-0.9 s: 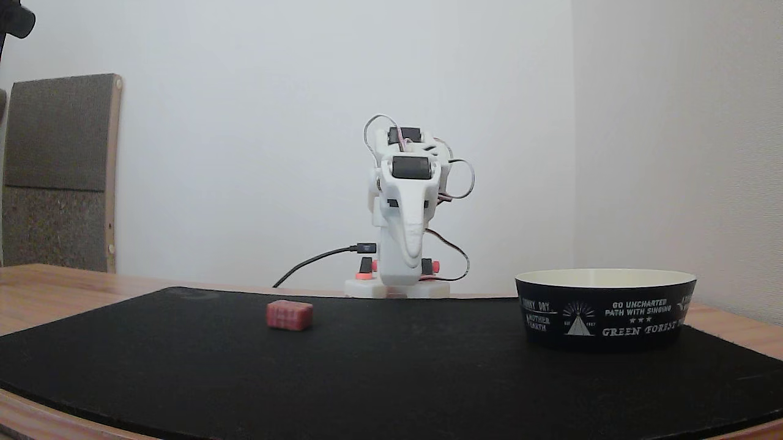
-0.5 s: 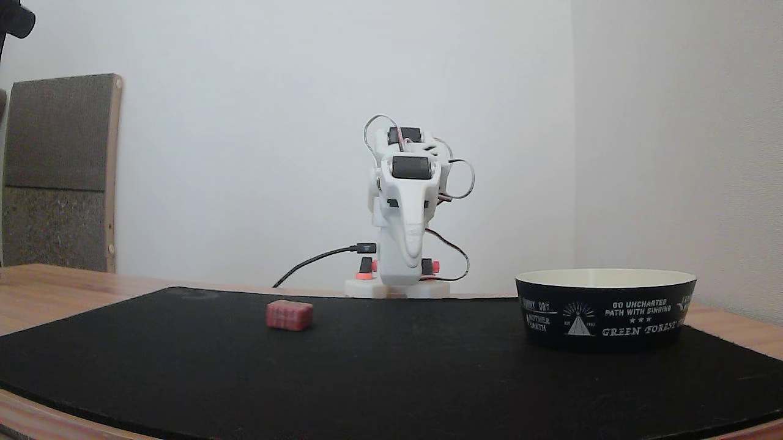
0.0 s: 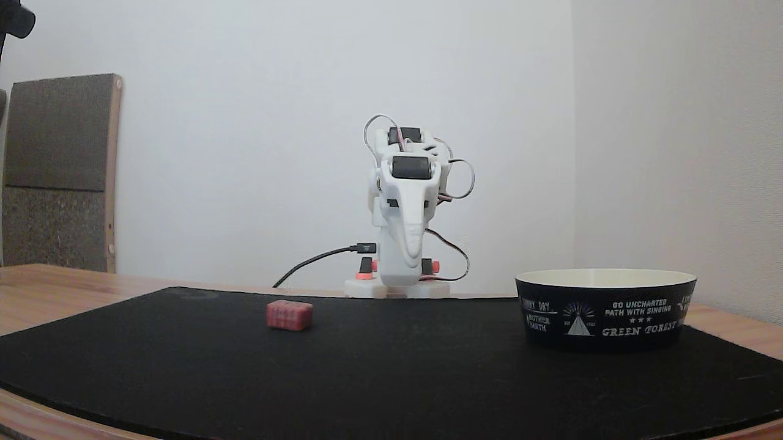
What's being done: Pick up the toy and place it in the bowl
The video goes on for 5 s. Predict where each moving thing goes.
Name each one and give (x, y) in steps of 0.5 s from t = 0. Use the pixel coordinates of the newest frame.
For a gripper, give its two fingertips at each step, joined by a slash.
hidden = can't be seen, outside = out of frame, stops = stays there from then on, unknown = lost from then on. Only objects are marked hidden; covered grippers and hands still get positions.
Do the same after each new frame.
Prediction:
white robot gripper: (414, 266)/(412, 274) (414, 266)/(412, 274) (414, 266)/(412, 274) (406, 216)/(402, 272) (348, 237)/(351, 265) (313, 282)/(315, 284) (283, 293)/(286, 294) (263, 297)/(277, 293) (258, 321)/(277, 312) (272, 333)/(290, 318) (287, 331)/(299, 319)

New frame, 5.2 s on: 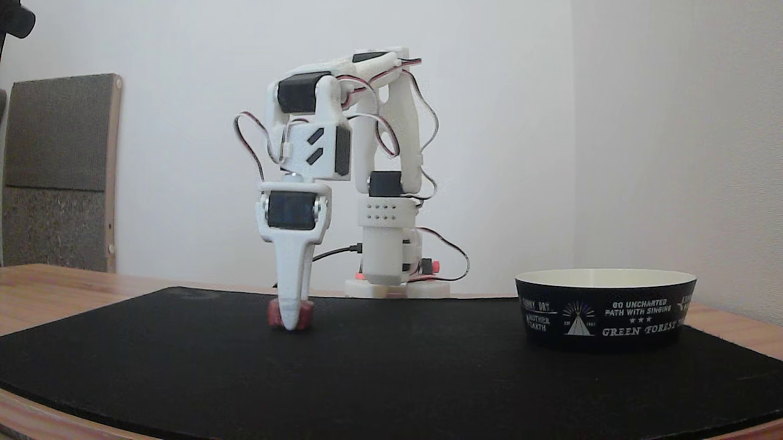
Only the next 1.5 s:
white robot gripper: (290, 329)/(300, 320) (332, 293)/(339, 287) (375, 256)/(378, 254) (417, 220)/(417, 221)

